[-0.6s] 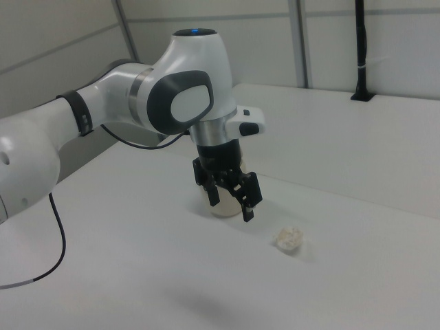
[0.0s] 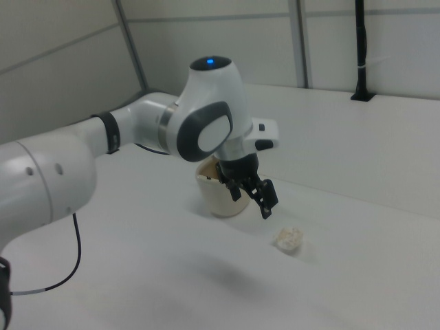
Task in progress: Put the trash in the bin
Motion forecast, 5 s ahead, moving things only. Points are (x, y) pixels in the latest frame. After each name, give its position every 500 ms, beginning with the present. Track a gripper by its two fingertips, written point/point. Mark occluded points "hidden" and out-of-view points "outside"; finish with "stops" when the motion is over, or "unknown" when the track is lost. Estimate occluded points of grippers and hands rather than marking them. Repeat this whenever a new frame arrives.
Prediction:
crumpled white paper ball: (289, 240) (289, 240) (289, 240) (288, 239) (285, 237) (289, 237) (285, 221) (272, 185) hidden hidden hidden
gripper: (267, 215)/(239, 200) (278, 229)/(254, 214) (292, 233)/(267, 220) (296, 242)/(271, 230) (296, 244)/(271, 232) (297, 242)/(278, 234) (293, 239)/(286, 236) (273, 191)/(269, 188) (229, 166)/(225, 163) (215, 167)/(205, 158) (216, 178)/(198, 162)

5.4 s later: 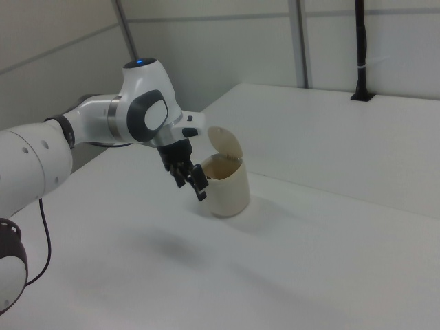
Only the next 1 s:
gripper: (204, 197)/(184, 185) (208, 207)/(185, 197) (216, 206)/(193, 196)

